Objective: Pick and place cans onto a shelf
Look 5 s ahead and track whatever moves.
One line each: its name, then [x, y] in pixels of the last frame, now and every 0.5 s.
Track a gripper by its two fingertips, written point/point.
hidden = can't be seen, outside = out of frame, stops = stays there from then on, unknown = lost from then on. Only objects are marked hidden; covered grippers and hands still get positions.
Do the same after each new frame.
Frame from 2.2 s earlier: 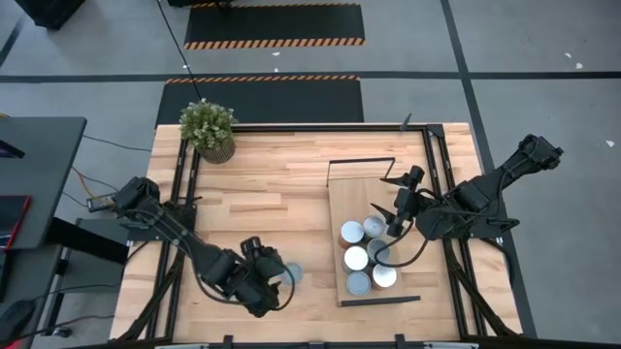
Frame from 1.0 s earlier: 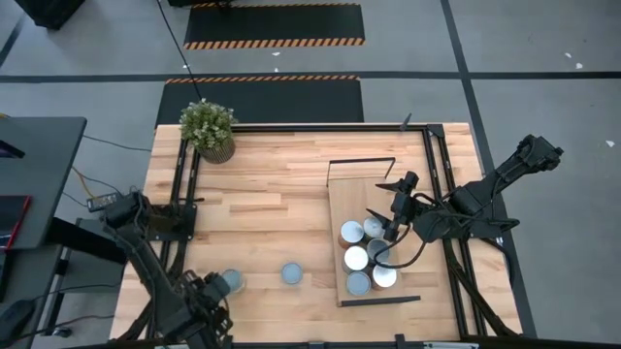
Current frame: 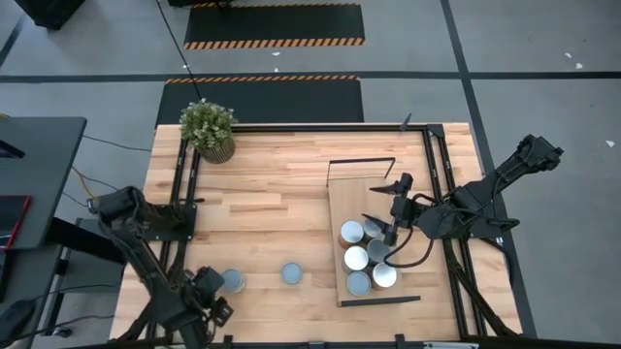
small can with teal label: [233, 281] [233, 281] hidden hidden hidden [341, 206] [341, 206] [341, 208] [342, 206] [345, 208] [348, 210]
robot's left gripper: [210, 288]/[223, 300] [226, 278]/[242, 295] [237, 268]/[248, 284] [265, 230]/[271, 248] [316, 190]/[319, 209] [341, 195]/[342, 213] [340, 196]/[340, 213] [341, 195]/[341, 214] [341, 191]/[340, 216] [335, 199]/[331, 223] [330, 210]/[323, 233]
robot's right gripper: [363, 213]/[370, 189] [363, 216]/[369, 192] [363, 216]/[369, 192] [362, 211]/[368, 187] [361, 195]/[369, 173] [364, 189]/[372, 166] stops

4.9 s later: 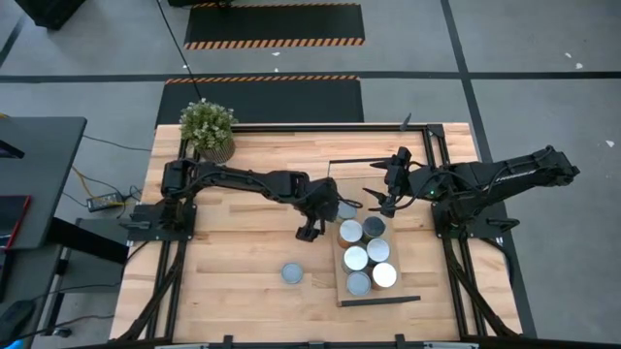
small can with grey lid: [291, 273] [291, 273] [291, 273] [291, 273] [291, 273] [291, 273] hidden hidden hidden [335, 199] [341, 201]
robot's left gripper: [332, 210]/[324, 233] [339, 206]/[330, 229] [324, 203]/[318, 227] [298, 243]/[295, 267] [276, 262]/[278, 288] [287, 261]/[291, 287] [291, 260]/[295, 284] [302, 227]/[303, 245] [313, 194]/[312, 213] [337, 188]/[334, 206] [343, 190]/[340, 209]

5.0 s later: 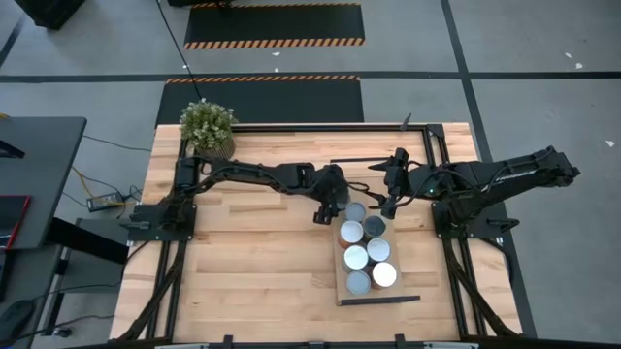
robot's left gripper: [342, 191]/[339, 209] [342, 188]/[340, 207] [340, 184]/[338, 203] [340, 182]/[338, 202] [341, 182]/[339, 206] [337, 177]/[334, 200] [338, 173]/[335, 197] [337, 178]/[336, 202] [334, 178]/[334, 202] [334, 178]/[334, 202] [329, 177]/[329, 201]
robot's right gripper: [362, 191]/[368, 168] [362, 191]/[368, 168] [361, 191]/[368, 169] [361, 191]/[368, 169] [361, 191]/[368, 169] [361, 191]/[368, 169] [360, 191]/[367, 169] [371, 193]/[380, 174] [372, 203]/[380, 187] [363, 204]/[370, 188] [357, 202]/[363, 185]

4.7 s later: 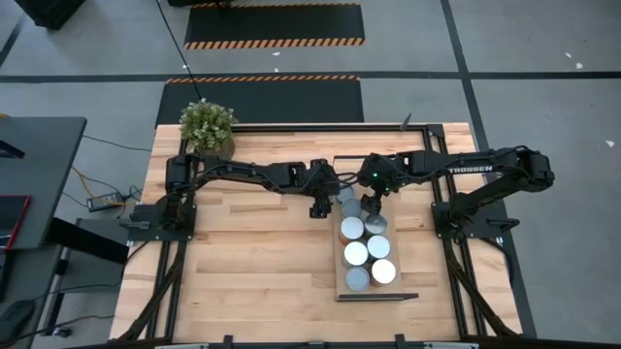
robot's left gripper: [333, 179]/[333, 202] [326, 181]/[326, 204] [317, 176]/[319, 200] [299, 172]/[304, 196] [276, 175]/[285, 199] [265, 186]/[273, 210] [244, 179]/[250, 205] [234, 198]/[228, 225] [237, 202]/[231, 227] stops
robot's right gripper: [360, 203]/[367, 186] [361, 194]/[368, 177] [368, 184]/[376, 166] [371, 186]/[377, 169] [378, 186]/[384, 169] stops

